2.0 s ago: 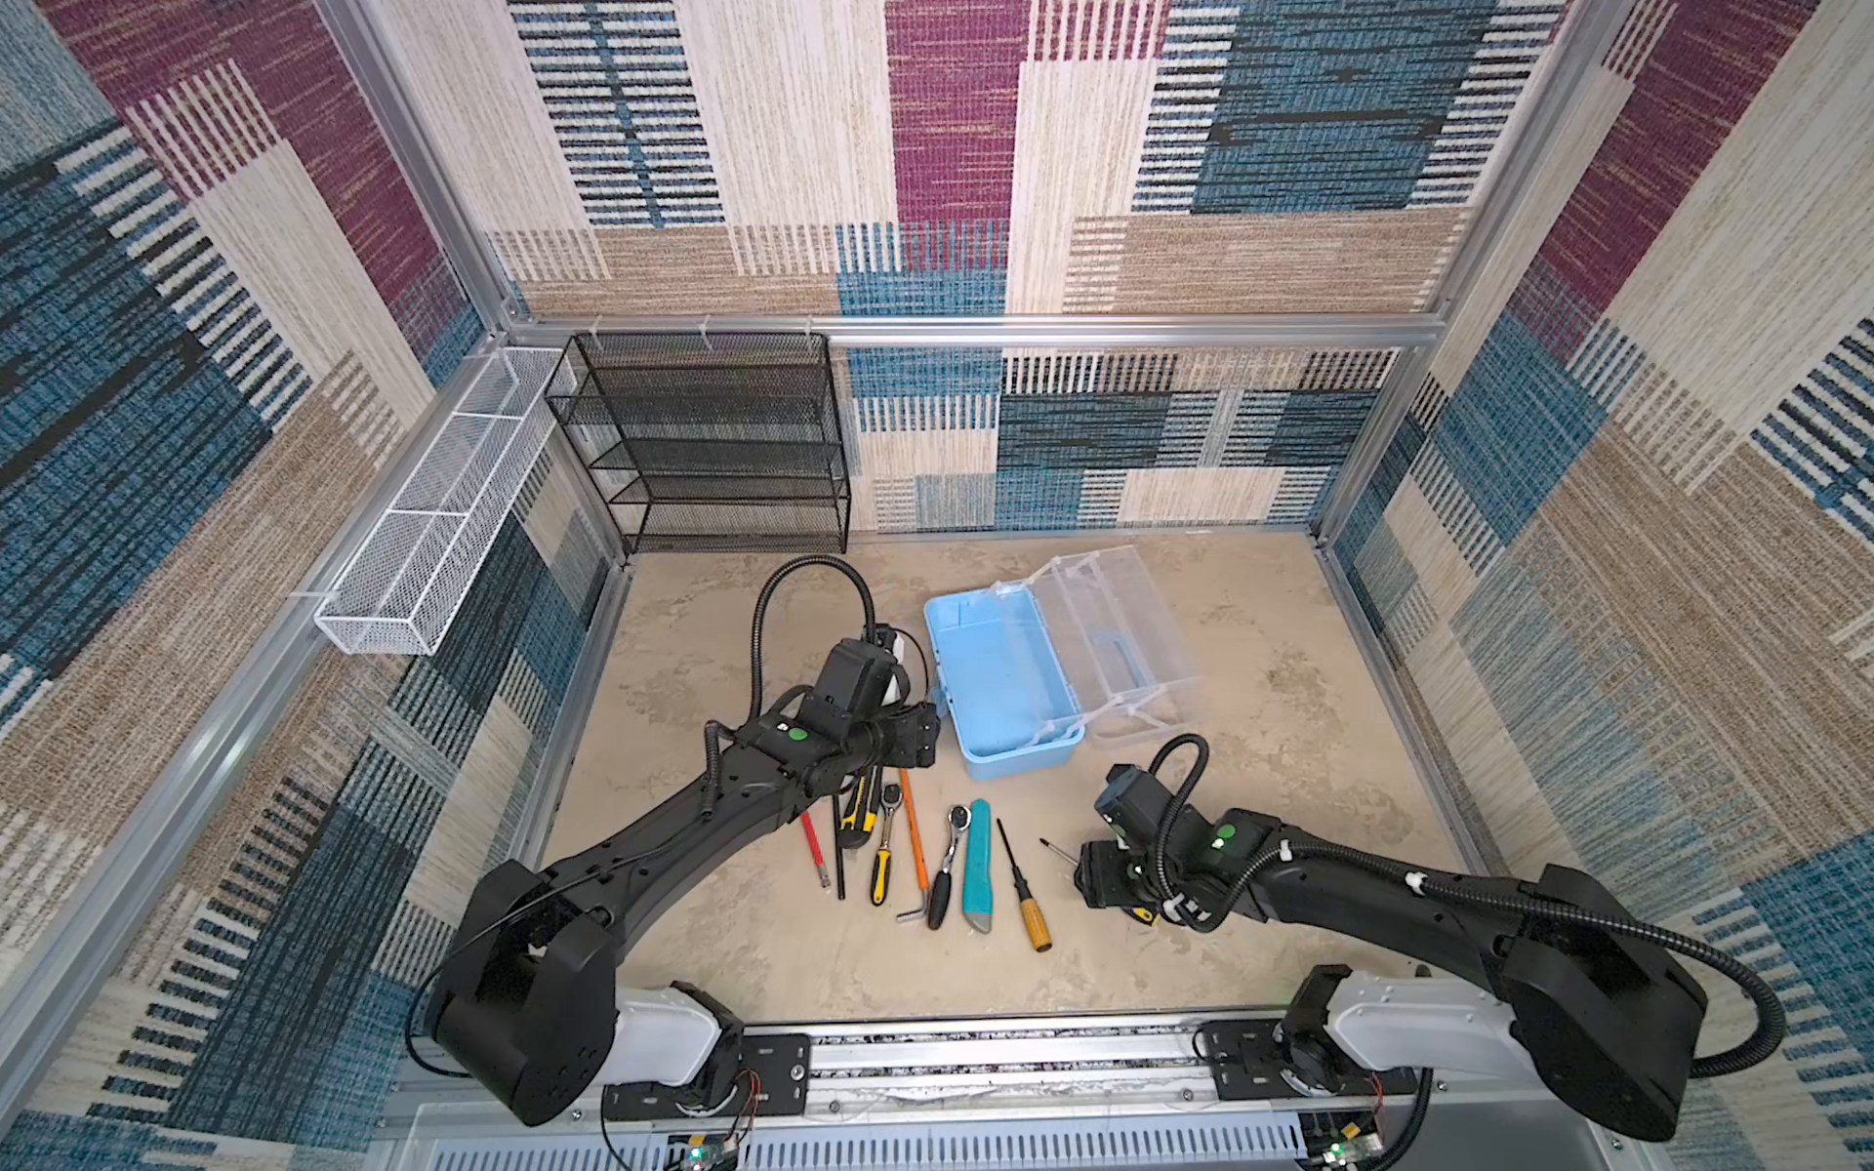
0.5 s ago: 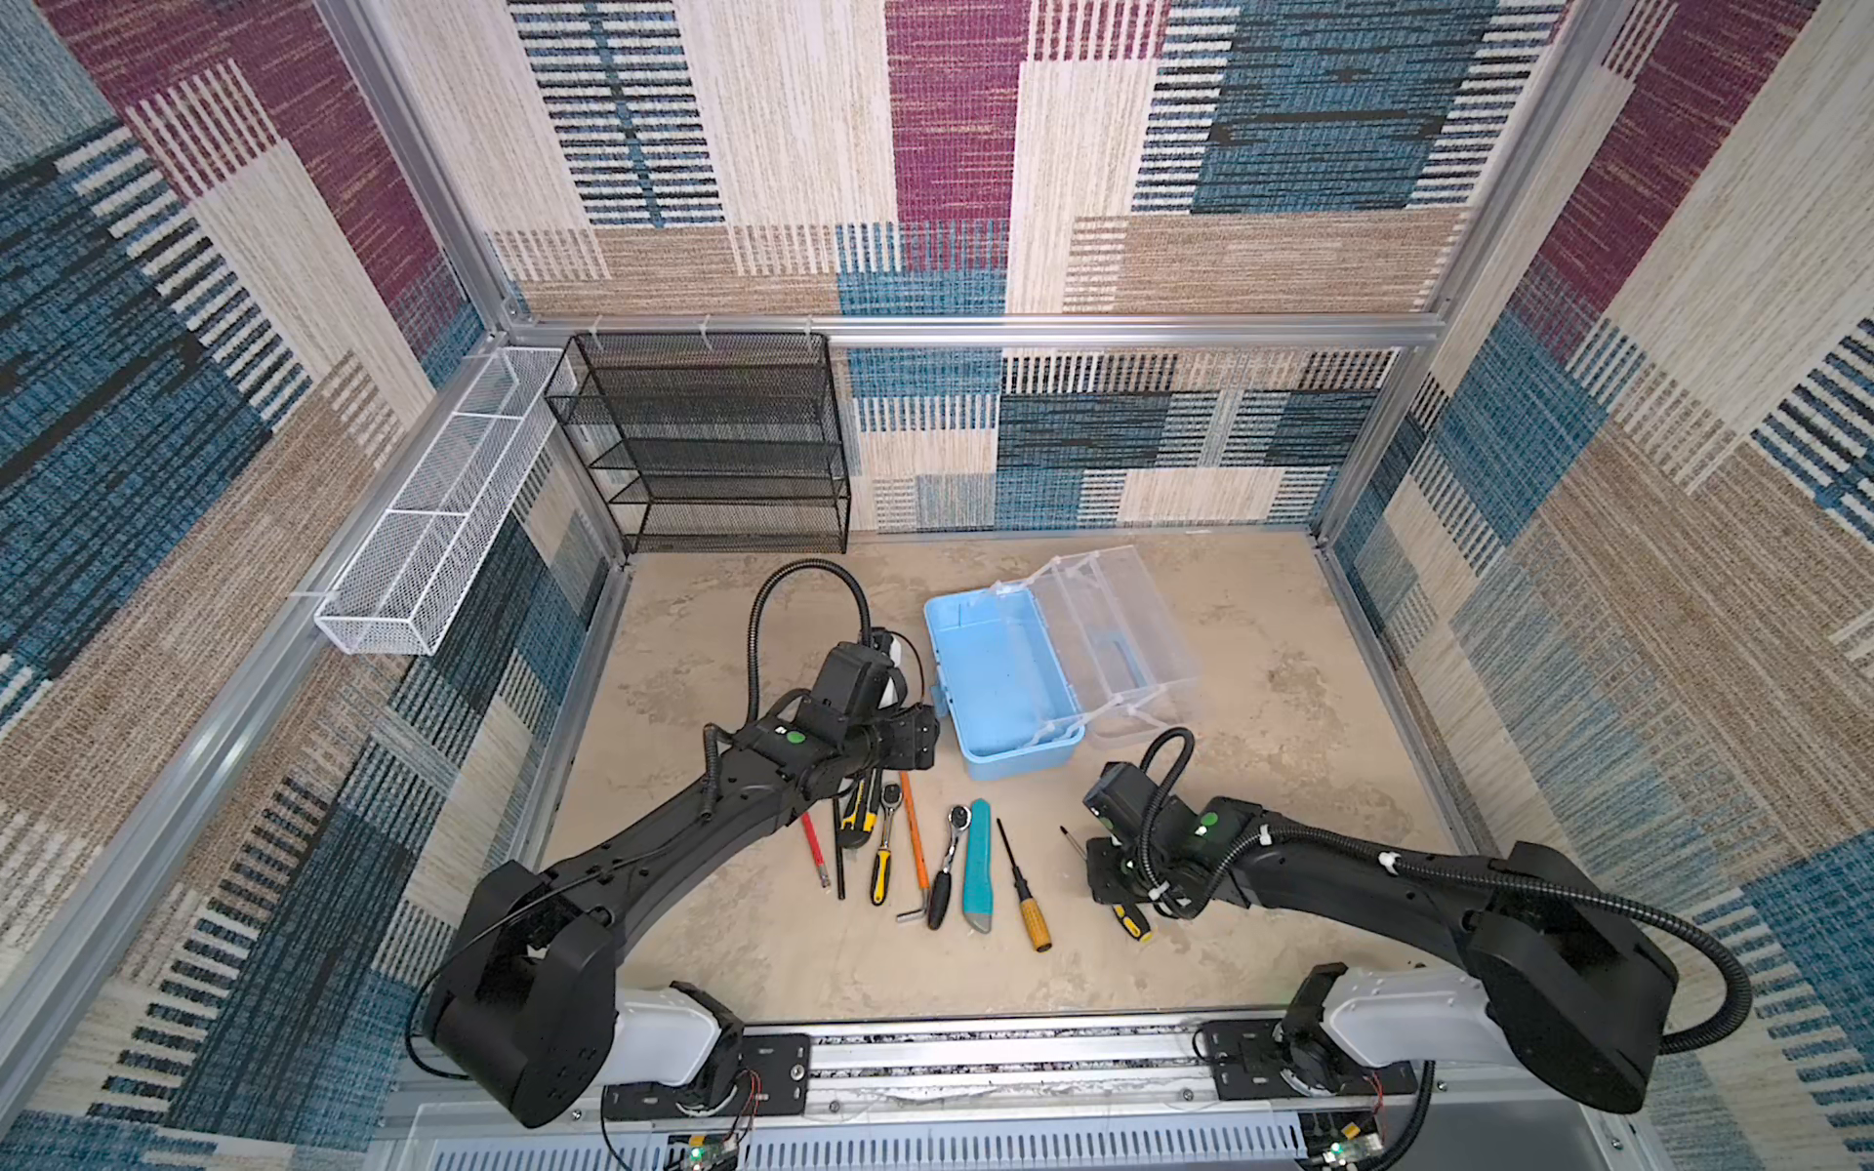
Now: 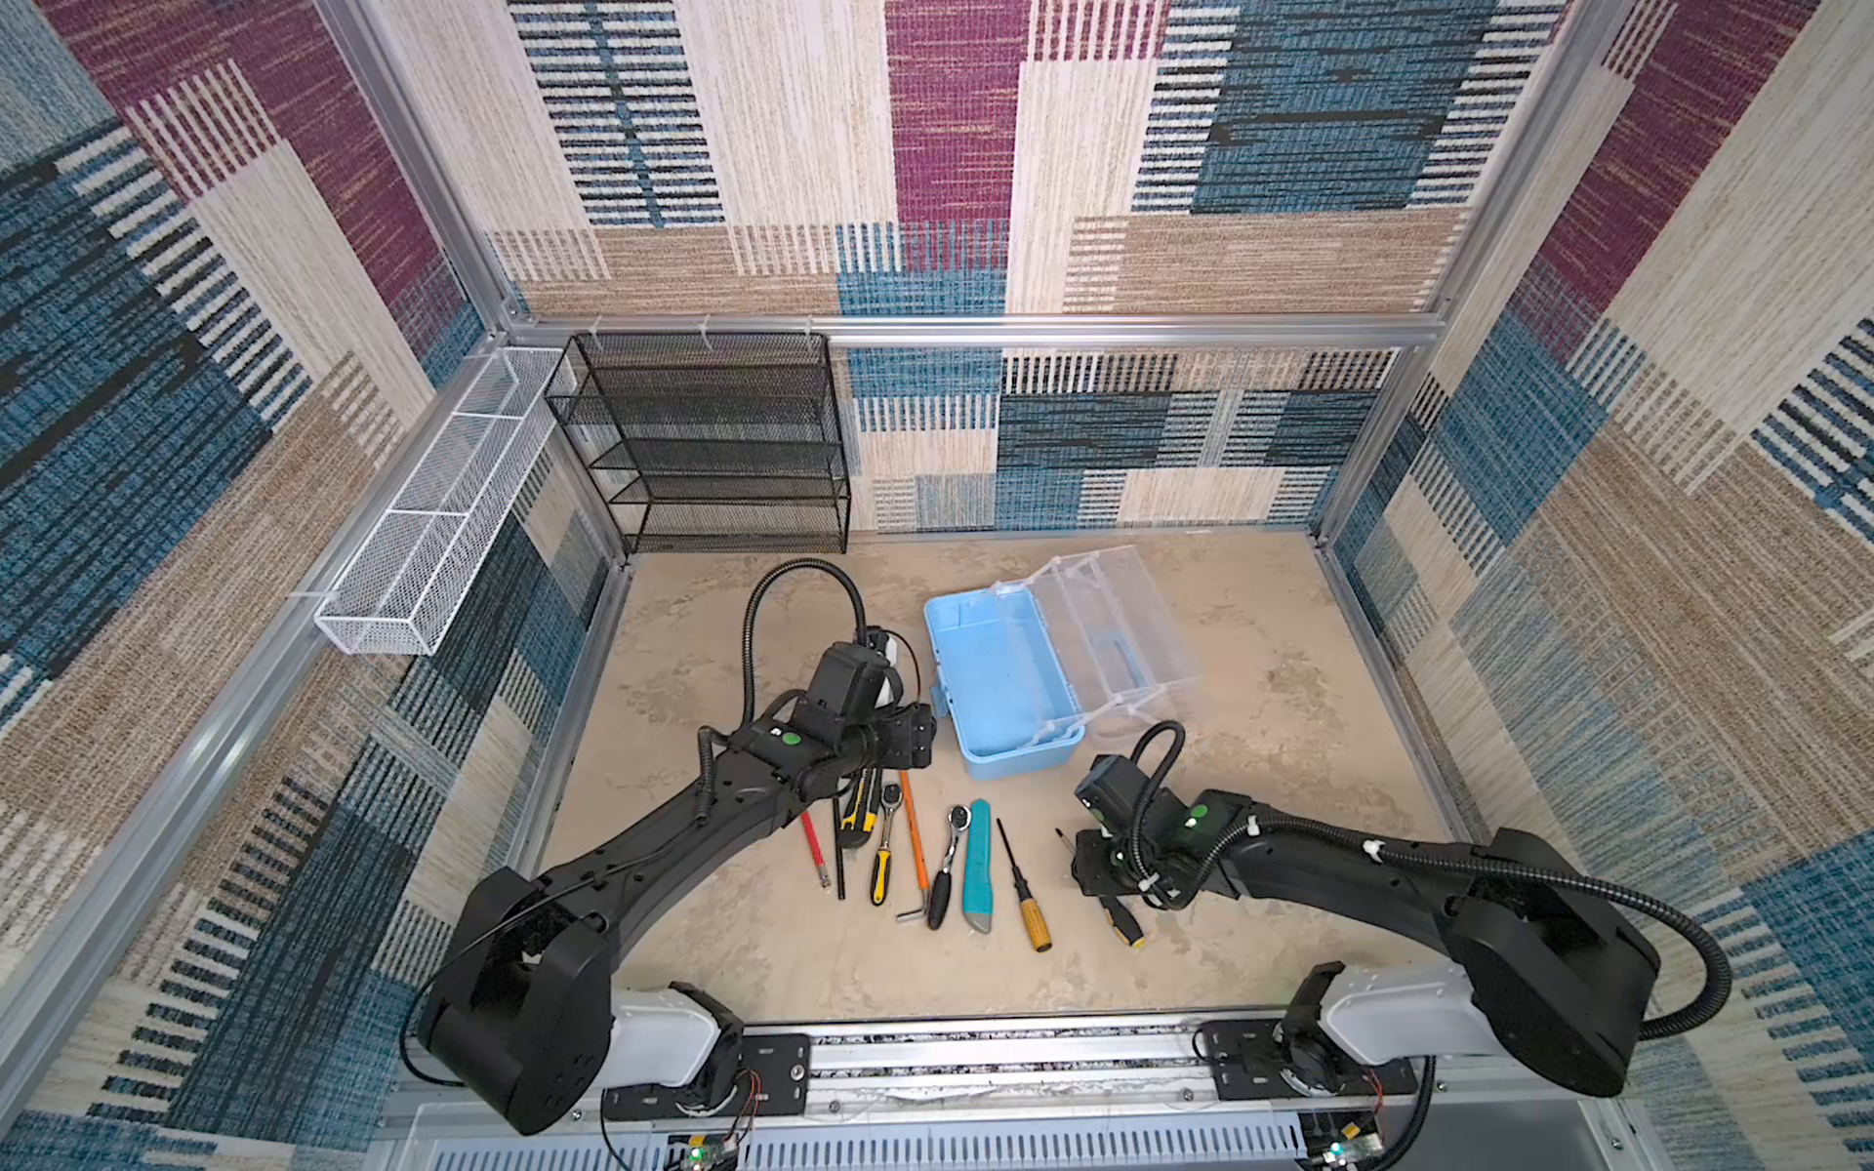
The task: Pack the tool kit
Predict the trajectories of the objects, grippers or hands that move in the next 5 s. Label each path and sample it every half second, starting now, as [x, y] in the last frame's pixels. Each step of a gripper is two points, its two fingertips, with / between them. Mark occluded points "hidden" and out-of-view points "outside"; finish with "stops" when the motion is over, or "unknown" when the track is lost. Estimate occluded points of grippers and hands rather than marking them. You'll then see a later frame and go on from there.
black and yellow screwdriver: [1104, 893] [1107, 896] [1107, 897] [1103, 896] [1098, 884] [1100, 880] [1101, 881] [1098, 875] [1093, 863] [1057, 842] [1039, 790]
robot's left gripper: [877, 724]/[934, 727] [873, 729]/[931, 731] [866, 731]/[925, 733] [859, 734]/[918, 736] stops
robot's right gripper: [1078, 873]/[1107, 872] [1088, 892]/[1121, 888] [1088, 878]/[1106, 875] [1082, 857]/[1089, 856] [1080, 842]/[1083, 841] [1076, 838]/[1105, 834] [1081, 876]/[1111, 873] [1089, 875]/[1100, 874] [1089, 860]/[1100, 859] [1042, 833]/[1052, 832] [1019, 801]/[1028, 798]

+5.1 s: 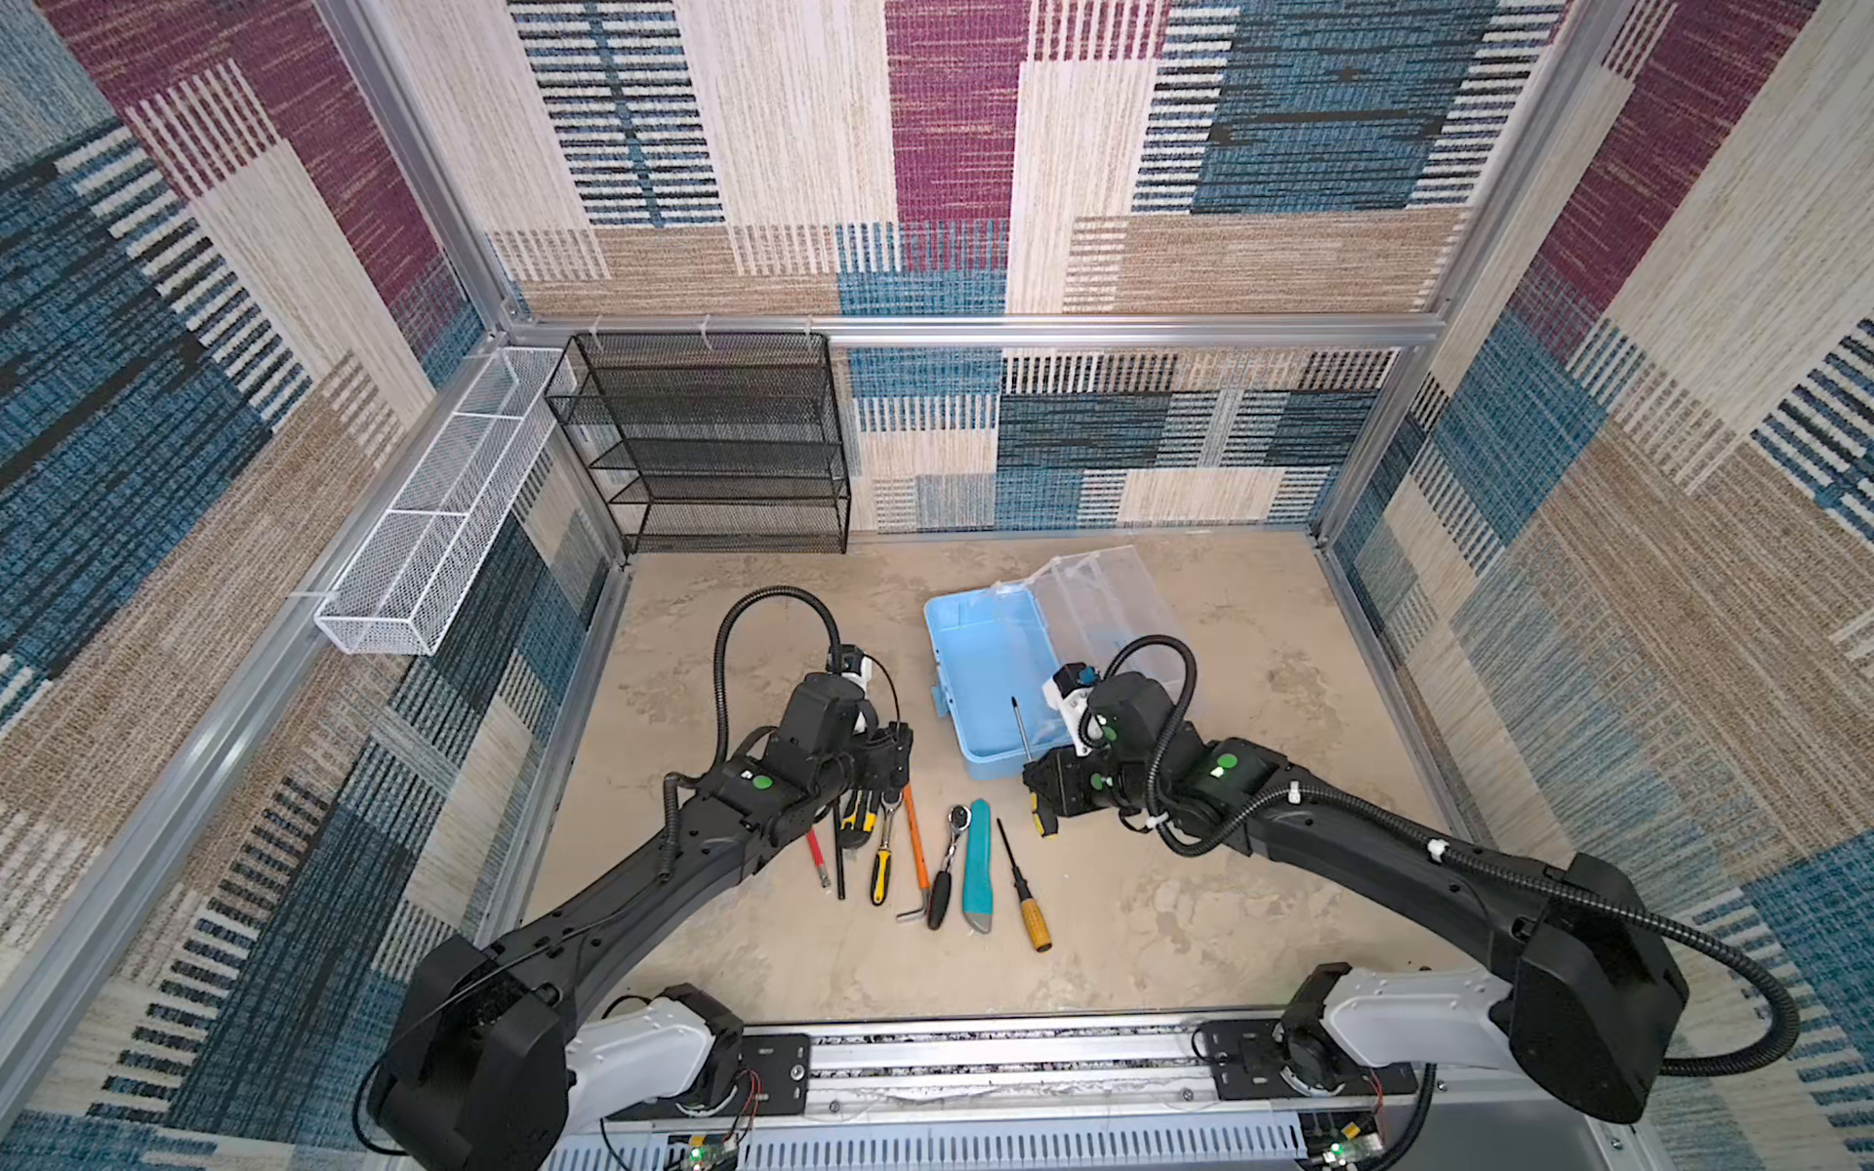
black and yellow screwdriver: [1037, 779] [1106, 662] [1145, 608] [1150, 616] [1136, 625] stops
orange-handled screwdriver: [1025, 893] [1025, 893] [1025, 893] [1025, 893] [1025, 893] [1025, 893] [1025, 893] [1025, 892] [1025, 891] [1037, 866] [1050, 799]
robot's left gripper: [849, 733]/[910, 737] [849, 737]/[917, 745] [849, 733]/[923, 742] [851, 732]/[924, 741] [851, 732]/[924, 742] [847, 733]/[921, 742] [829, 736]/[905, 743] [822, 746]/[898, 752] stops
robot's right gripper: [1025, 778]/[1034, 776] [1094, 652]/[1105, 651] [1136, 604]/[1146, 601] [1137, 614]/[1148, 612] [1124, 622]/[1145, 618] [1128, 589]/[1171, 584] [1037, 754]/[1084, 745] [1013, 905]/[1053, 896] [1010, 911]/[1034, 905] [1045, 892]/[1058, 888] [1044, 853]/[1057, 849]

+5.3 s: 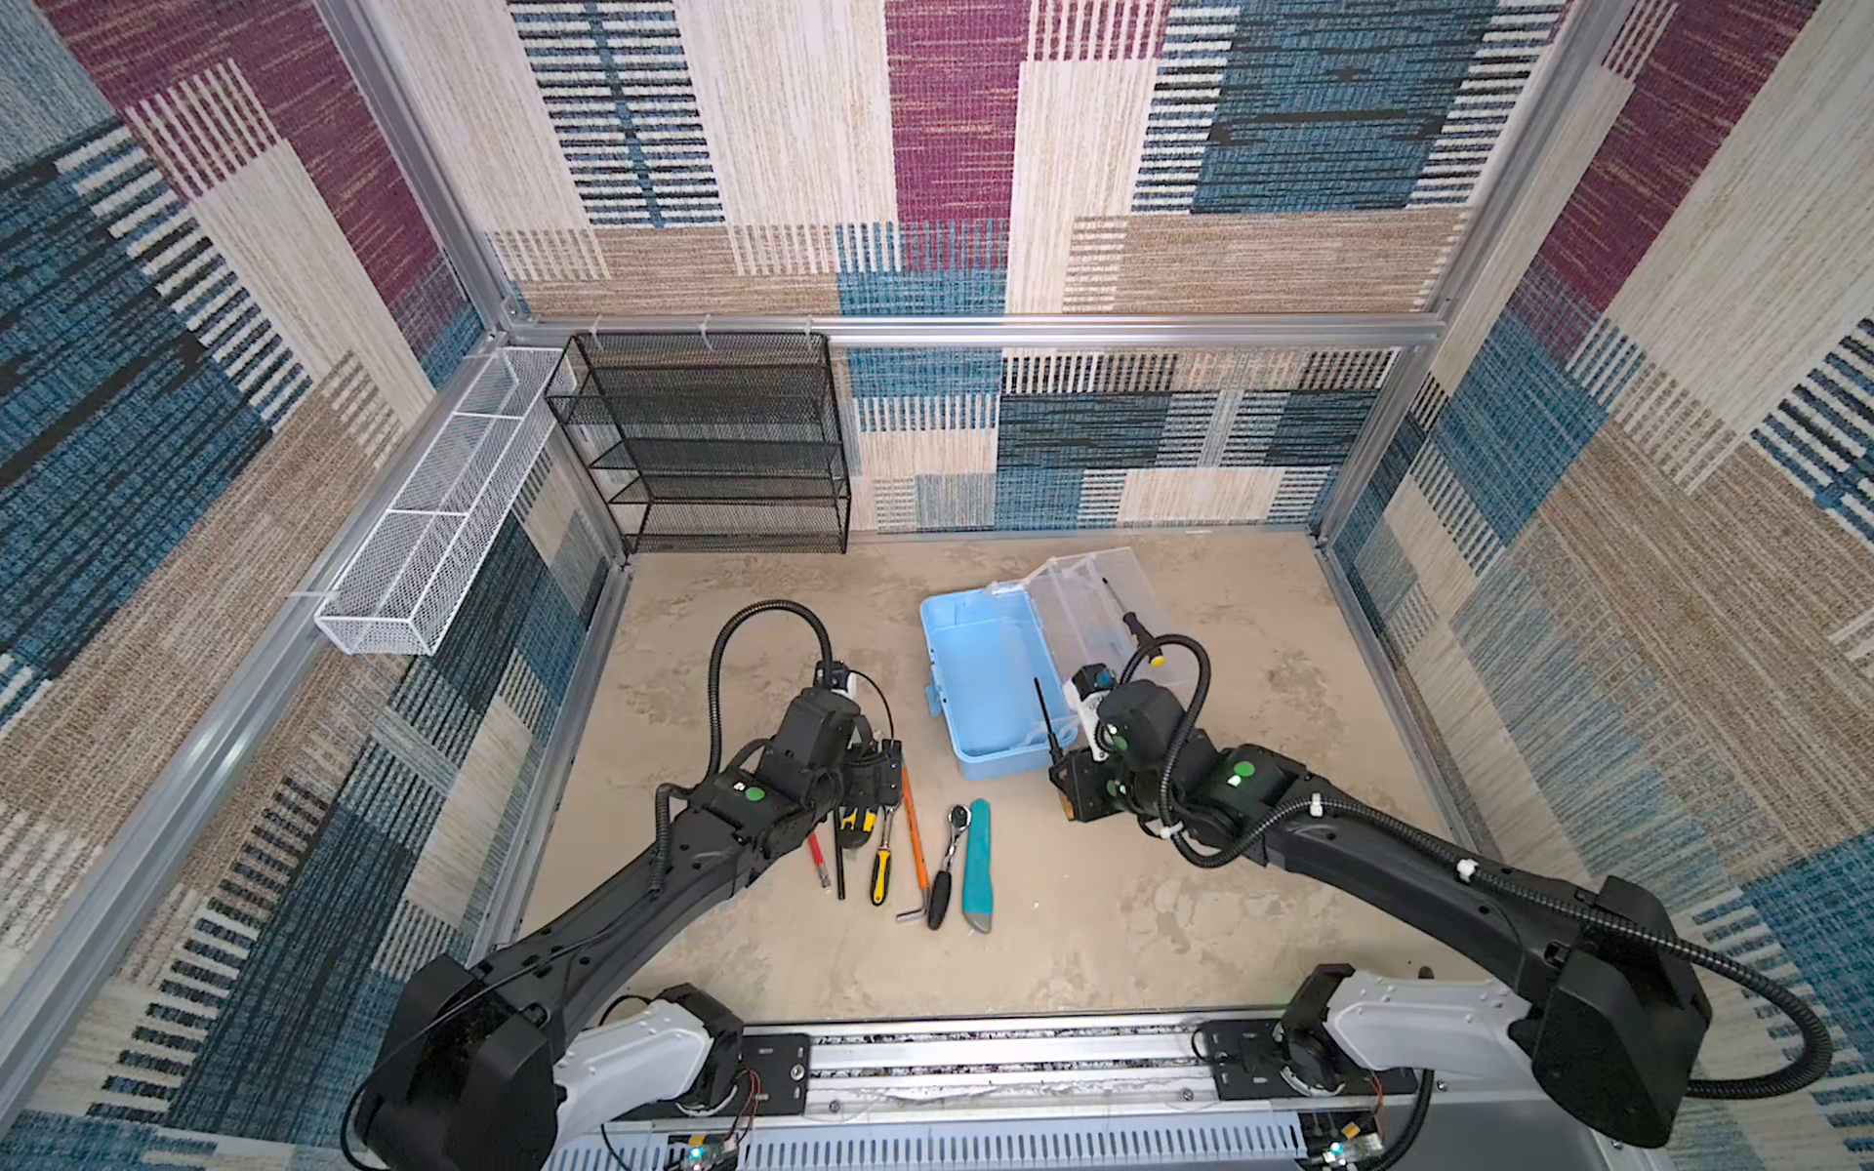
orange-handled screwdriver: [1057, 758] [1122, 628] [1149, 599] [1154, 608] [1154, 619] [1154, 624] hidden hidden [1154, 624] stops
robot's left gripper: [820, 751]/[897, 755] [823, 748]/[899, 753] [824, 749]/[900, 754] [824, 750]/[900, 755] [824, 750]/[900, 754] [824, 750]/[900, 754] [821, 748]/[898, 753] [804, 760]/[883, 764] [787, 778]/[866, 780] [780, 794]/[860, 795] [776, 802]/[856, 801]
robot's right gripper: [1053, 774]/[1066, 771] [1121, 633]/[1134, 630] [1147, 611]/[1160, 608] [1151, 622]/[1167, 617] [1142, 625]/[1168, 619] [1141, 620]/[1178, 612] [1128, 634]/[1177, 628] [1043, 694]/[1093, 687] [957, 805]/[1000, 798] [935, 850]/[965, 846] [938, 859]/[965, 854]

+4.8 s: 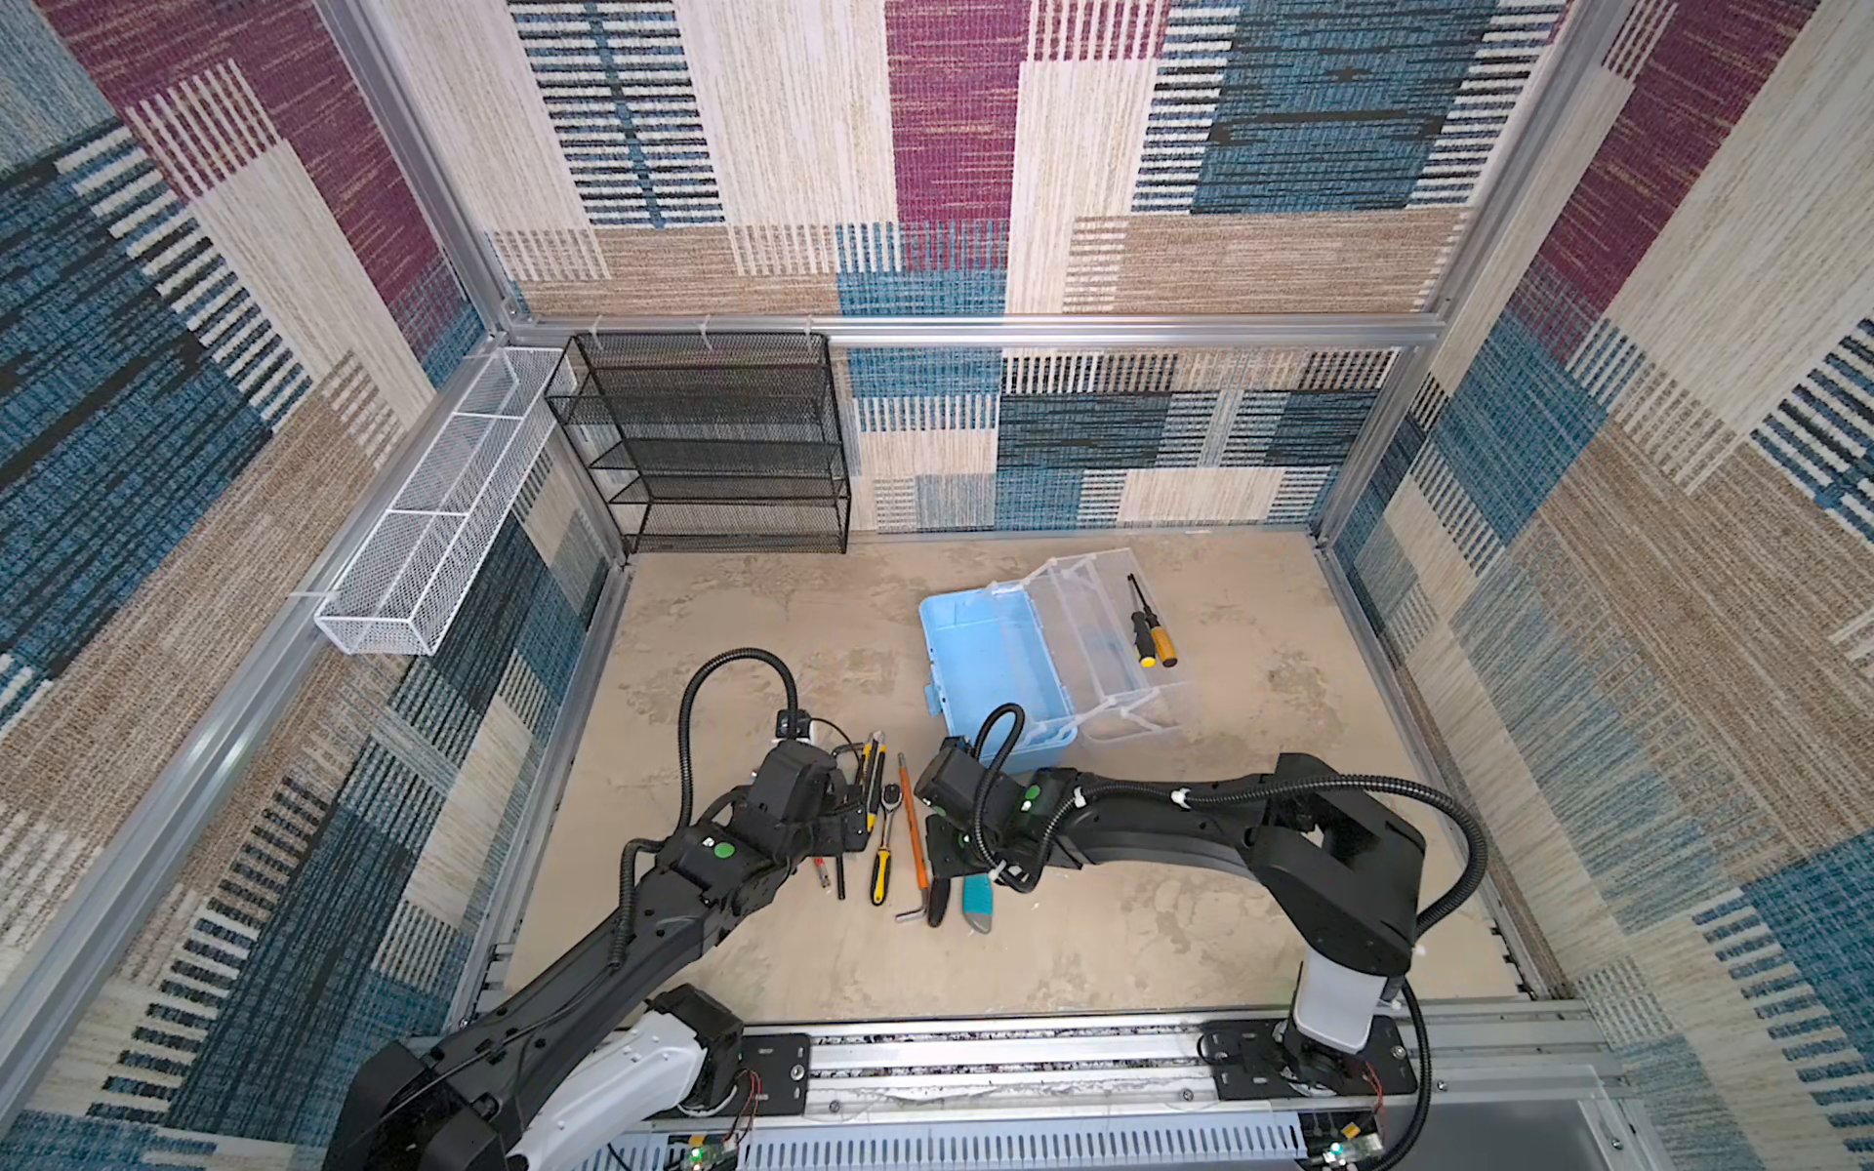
black-handled ratchet: [946, 869] [940, 867] [937, 858] [947, 856] [954, 829] [987, 752] [1077, 673] [1106, 636] stops
robot's left gripper: [777, 800]/[857, 799] [776, 803]/[855, 802] [775, 804]/[855, 802] [774, 807]/[854, 805] [779, 812]/[855, 811] [787, 816]/[858, 815] [807, 815]/[872, 815] [821, 816]/[881, 815] [841, 817]/[897, 816] [847, 817]/[896, 813] [869, 823]/[900, 820]
robot's right gripper: [930, 851]/[956, 848] [929, 847]/[957, 843] [931, 832]/[948, 827] [935, 830]/[944, 827] [934, 814]/[943, 811] [967, 728]/[976, 726] [1078, 628]/[1087, 626] [1096, 608]/[1104, 606] [1077, 617]/[1085, 615] stops

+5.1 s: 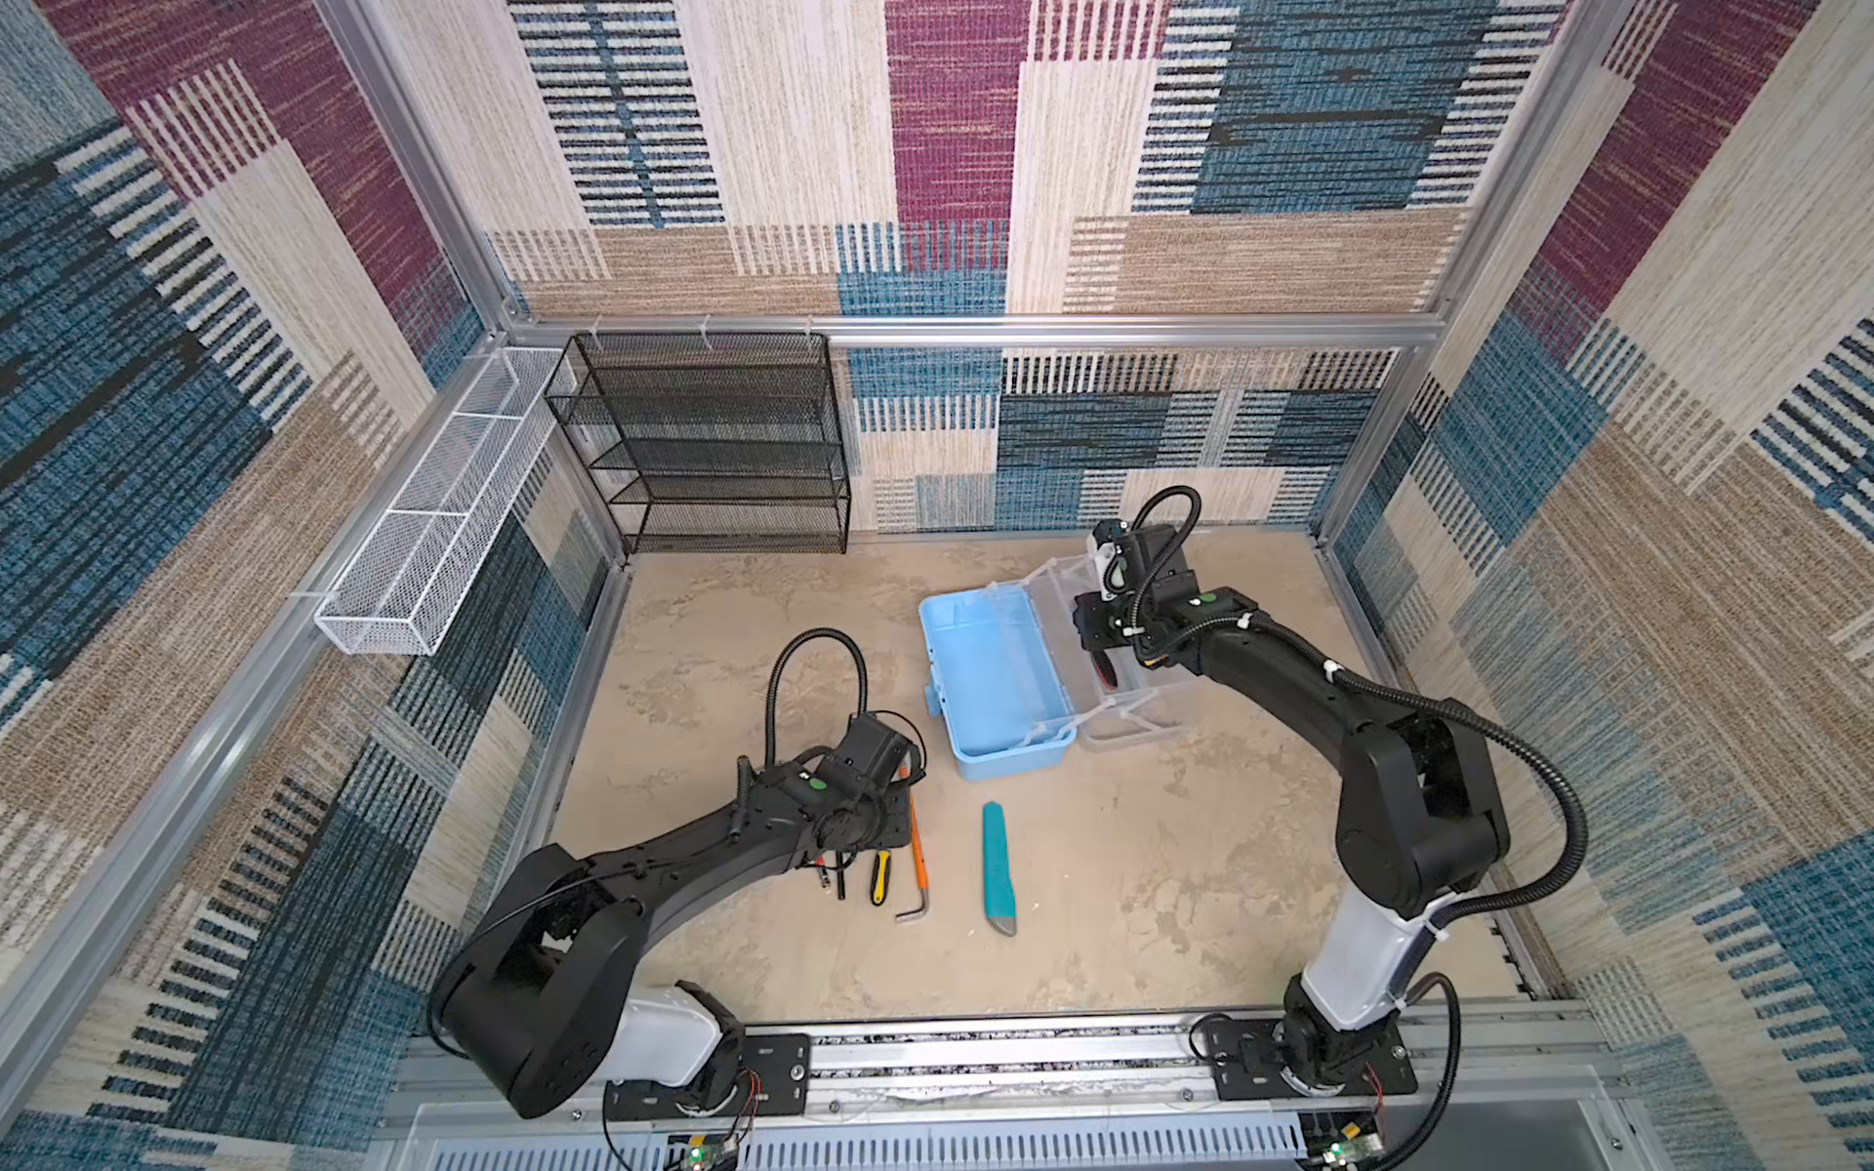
yellow-handled ratchet: [884, 846] [884, 846] [884, 846] [886, 844] [909, 813] [1005, 707] [1083, 637] [1109, 631] stops
robot's left gripper: [872, 822]/[902, 820] [881, 827]/[902, 826] [882, 827]/[894, 826] [885, 831]/[892, 831] [891, 789]/[898, 787] [986, 674]/[994, 673] [1088, 609]/[1095, 607] [1109, 611]/[1115, 608] [1106, 618]/[1113, 615] [1092, 616]/[1126, 599] [1042, 630]/[1098, 616]
robot's right gripper: [1074, 617]/[1095, 614] [1078, 612]/[1104, 609] [1082, 610]/[1113, 607] [1088, 603]/[1140, 600] [1130, 614]/[1195, 616] [1172, 635]/[1240, 645] [1181, 642]/[1249, 655] [1181, 646]/[1248, 659] [1180, 647]/[1247, 660] [1178, 641]/[1243, 651] [1116, 672]/[1168, 671]

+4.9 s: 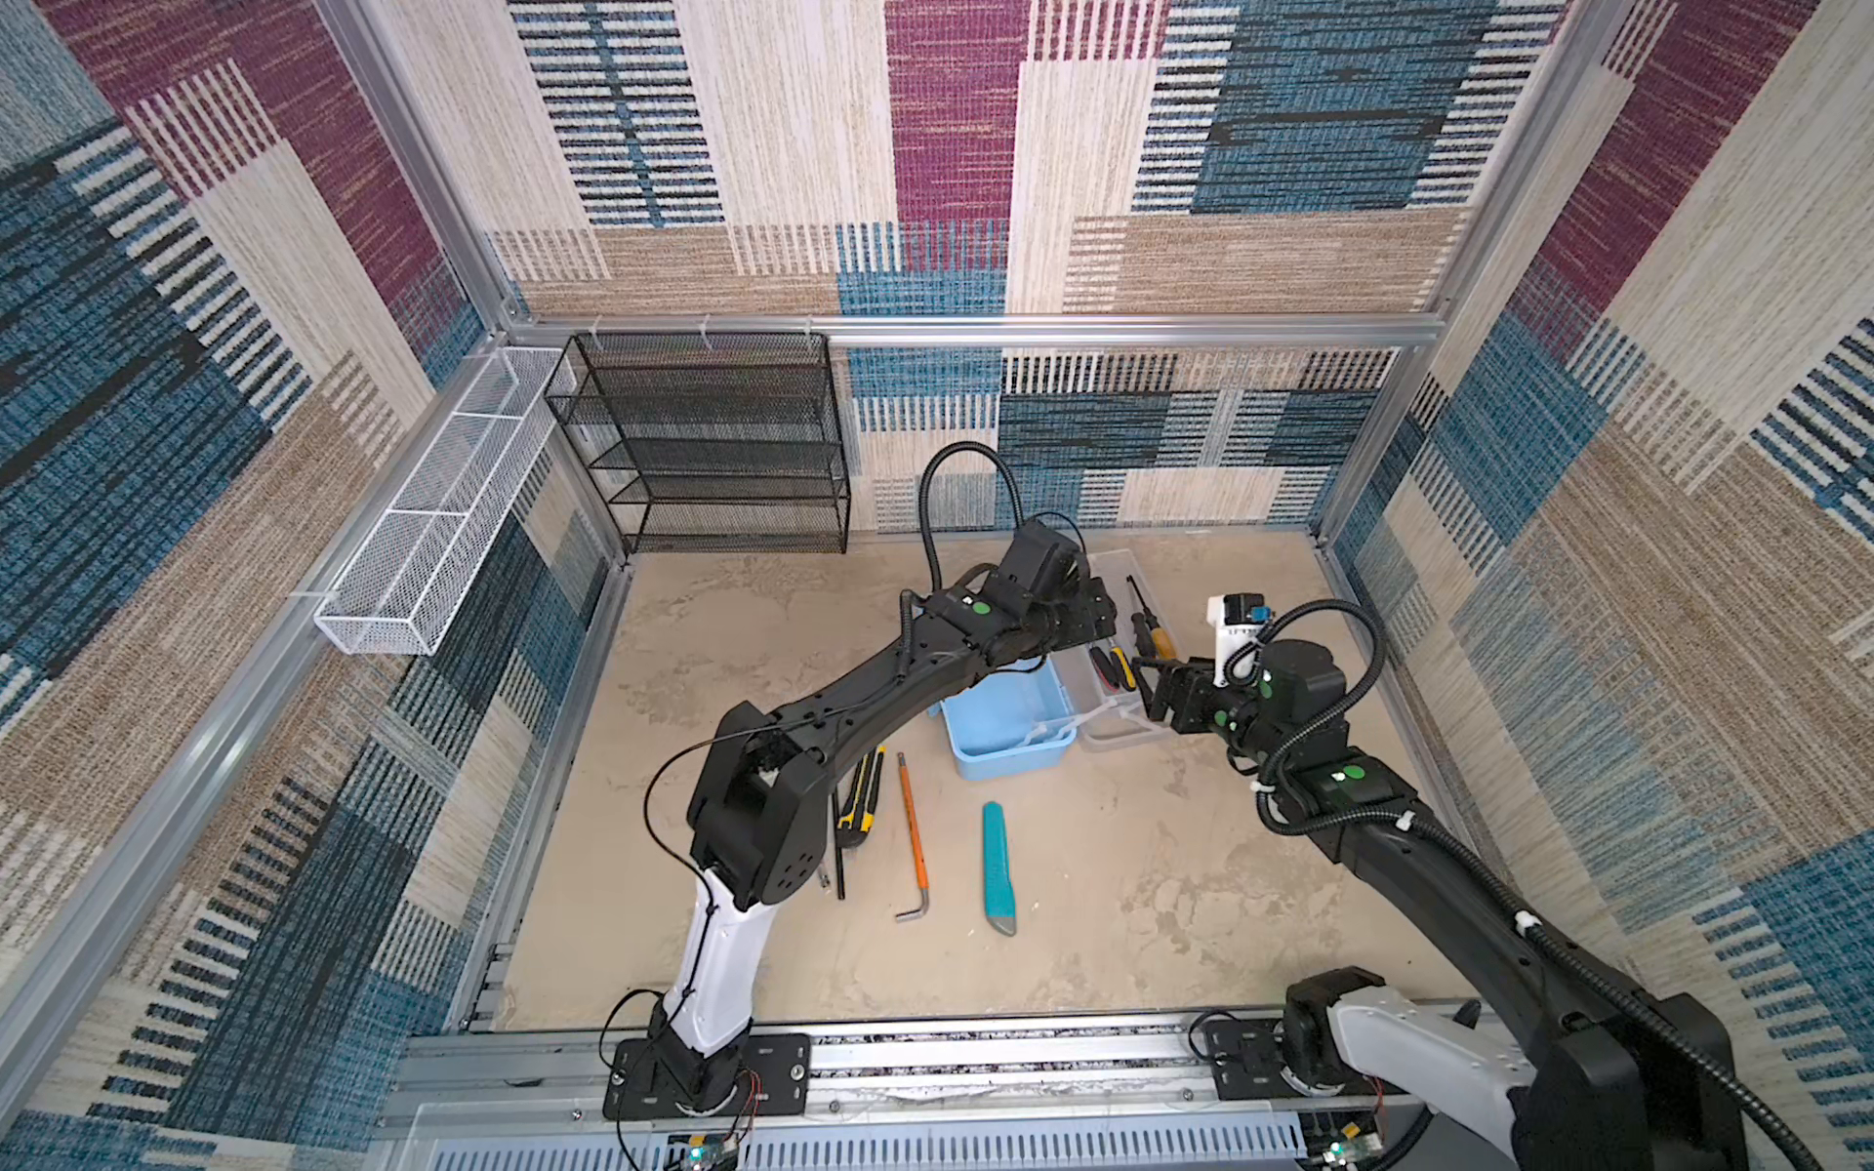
teal utility knife: [995, 869] [995, 869] [995, 869] [995, 869] [998, 869] [1008, 867] [1008, 844] [1024, 782] [1054, 691] [1051, 638] [1048, 647]
robot's left gripper: [1060, 624]/[1114, 608] [930, 687]/[993, 673] [834, 738]/[905, 715] [798, 770]/[869, 742] [786, 784]/[857, 755] [777, 791]/[849, 761] [774, 803]/[847, 774] [787, 805]/[859, 783] [802, 799]/[871, 782] [817, 802]/[879, 790] [831, 792]/[882, 784]
robot's right gripper: [1135, 662]/[1189, 662] [1053, 750]/[1106, 751] [992, 844]/[1047, 837] [980, 863]/[1026, 854] [989, 857]/[1019, 849] [993, 852]/[1014, 845] [987, 841]/[1008, 834] [990, 788]/[1010, 782] [1035, 680]/[1056, 675] [1031, 626]/[1051, 622] [1034, 637]/[1054, 633]

